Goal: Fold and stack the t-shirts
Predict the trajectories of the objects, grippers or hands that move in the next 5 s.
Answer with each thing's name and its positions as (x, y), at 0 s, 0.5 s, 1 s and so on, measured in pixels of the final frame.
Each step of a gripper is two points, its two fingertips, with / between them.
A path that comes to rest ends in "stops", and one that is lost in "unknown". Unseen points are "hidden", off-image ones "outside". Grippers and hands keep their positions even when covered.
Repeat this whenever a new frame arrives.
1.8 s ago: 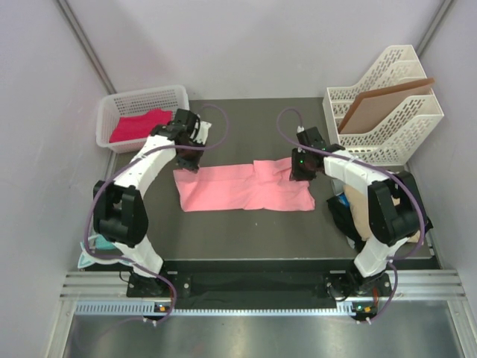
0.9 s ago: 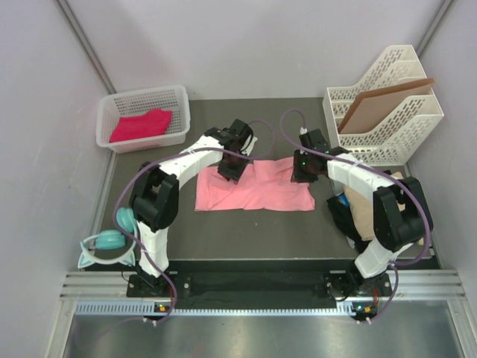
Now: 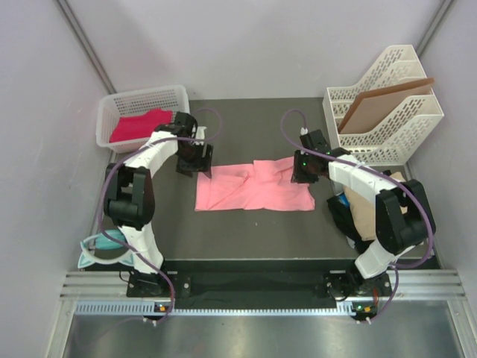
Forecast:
robot's left gripper: (193, 176)/(211, 177) (206, 178)/(221, 179) (210, 184)/(223, 185) (216, 185)/(224, 186) (226, 184)/(228, 185) (232, 198)/(244, 205) (198, 176)/(210, 178) (201, 188)/(208, 189) (197, 187)/(205, 188) (196, 189)/(204, 189) (204, 189)/(204, 189)

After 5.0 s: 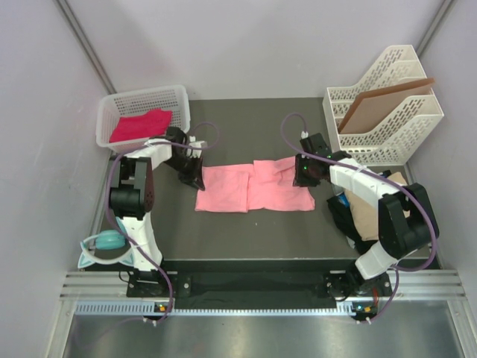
pink t-shirt: (256, 187) (227, 187) (227, 185) (236, 184) (245, 184) (250, 185) stops
robot's left gripper: (204, 189)/(204, 189) (175, 189)/(175, 189) (180, 170)/(180, 170) (199, 164)/(199, 164) (226, 164)/(226, 164) (252, 174)/(252, 174) (262, 174)/(274, 182) (239, 162)/(258, 166) (202, 167)/(220, 169) (214, 170)/(229, 175) (233, 183)/(247, 189)
robot's right gripper: (294, 184)/(299, 185) (294, 183)/(299, 184) (295, 185)/(300, 186) (295, 185)/(300, 186) (296, 187)/(301, 187) (296, 187)/(301, 188) (298, 188)/(303, 189) (294, 188)/(302, 189) (266, 180)/(279, 183) (270, 173)/(284, 178) (264, 168)/(274, 172)

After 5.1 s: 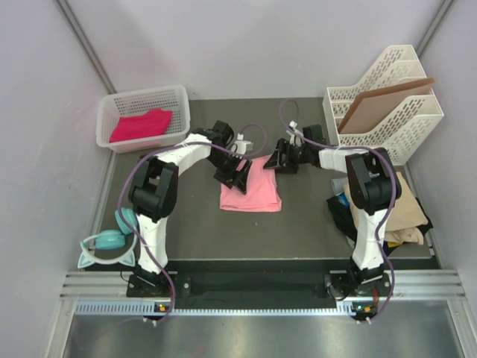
pink t-shirt: (250, 185) (250, 186) (250, 188) (295, 157) (341, 171) (365, 187) (373, 195) (376, 200) (378, 201) (376, 204) (376, 204)
robot's left gripper: (232, 188)/(246, 193) (233, 188)/(247, 194) (229, 187)/(242, 193) (178, 163)/(197, 172) (173, 181)/(192, 188) (171, 180)/(190, 188) (170, 182)/(189, 190) (170, 182)/(189, 190) (170, 193)/(189, 201) (168, 193)/(187, 201) (167, 186)/(188, 192)
robot's right gripper: (264, 169)/(274, 172) (254, 174)/(261, 176) (256, 179)/(256, 179) (289, 148)/(290, 148) (353, 153)/(353, 153) (377, 172)/(377, 173) (399, 189)/(400, 189) (401, 186)/(416, 209) (394, 166)/(407, 190) (371, 190)/(382, 214) (339, 138)/(358, 151)

